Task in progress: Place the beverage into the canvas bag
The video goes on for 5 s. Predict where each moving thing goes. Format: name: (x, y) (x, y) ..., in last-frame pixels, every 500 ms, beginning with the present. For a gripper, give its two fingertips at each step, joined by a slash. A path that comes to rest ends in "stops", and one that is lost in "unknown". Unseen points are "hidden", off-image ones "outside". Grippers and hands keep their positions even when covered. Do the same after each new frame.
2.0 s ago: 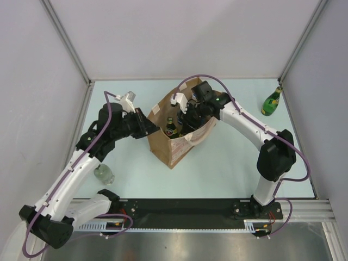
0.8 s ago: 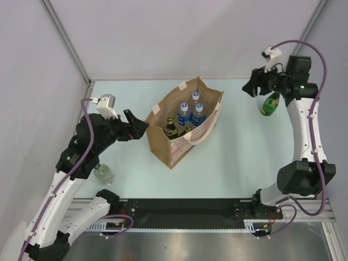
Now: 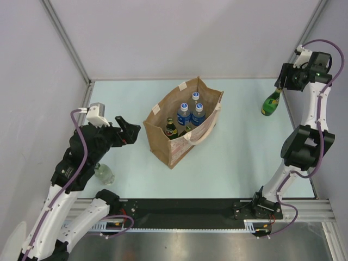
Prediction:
green glass bottle: (271, 103) (271, 103) (268, 103) (262, 103) (242, 86) (219, 77) (190, 95) (169, 111) (162, 122) (161, 131) (163, 137)
robot's left gripper: (121, 128)/(139, 126) (121, 129)/(139, 126) (122, 129)/(140, 126) (126, 127)/(143, 125) (137, 126)/(153, 121) (146, 129)/(161, 123) (153, 128)/(158, 126) (153, 131)/(153, 131) (150, 132)/(150, 132) (148, 131)/(148, 131) (147, 130)/(148, 130)
robot's right gripper: (276, 85)/(287, 86) (273, 90)/(283, 91) (274, 90)/(279, 91) (266, 91)/(270, 90) (247, 72)/(251, 70) (219, 60)/(223, 56) (188, 77)/(191, 72) (164, 95)/(167, 90) (152, 107)/(154, 103) (156, 131)/(158, 127) (155, 133)/(155, 128)

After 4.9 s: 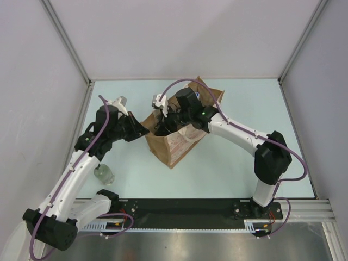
clear glass bottle: (104, 173) (104, 173) (104, 173) (104, 173) (104, 173) (104, 173) (104, 173) (106, 172) (113, 162) (124, 143) (131, 129)
robot's left gripper: (148, 131)/(148, 131) (142, 130)/(148, 128) (129, 131)/(144, 128) (109, 141)/(127, 134) (92, 162)/(109, 150) (93, 170)/(107, 157) (94, 171)/(104, 160) (95, 167)/(100, 163) (103, 157)/(108, 153) (112, 131)/(118, 129) (116, 114)/(122, 113)
robot's right gripper: (155, 132)/(156, 128) (156, 136)/(156, 132) (151, 133)/(152, 121) (164, 116)/(165, 100) (180, 112)/(183, 95) (187, 110)/(192, 95) (193, 107)/(199, 93) (197, 106)/(203, 92) (197, 107)/(203, 93) (190, 143)/(185, 123) (178, 149)/(173, 134)

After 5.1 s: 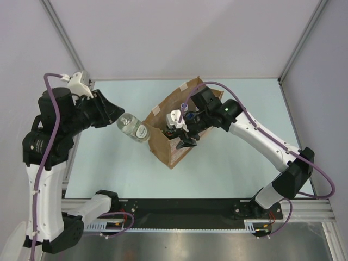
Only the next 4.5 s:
clear glass bottle: (132, 127) (147, 119) (162, 111) (168, 122) (171, 131) (175, 137) hidden (176, 140) stops
robot's left gripper: (118, 111)/(123, 109) (137, 94)/(143, 93) (156, 94)/(161, 93) (166, 109)/(171, 109) (170, 119)/(175, 121) (174, 128)/(178, 130) (175, 130)/(179, 133) (175, 127)/(182, 132) (167, 118)/(182, 126) (131, 101)/(153, 104)
robot's right gripper: (176, 148)/(173, 138) (173, 148)/(173, 147) (173, 148)/(173, 147) (174, 148)/(174, 147) (178, 145)/(177, 141) (191, 125)/(192, 118) (209, 106)/(212, 98) (215, 101)/(220, 94) (218, 102)/(223, 94) (240, 93)/(256, 87)

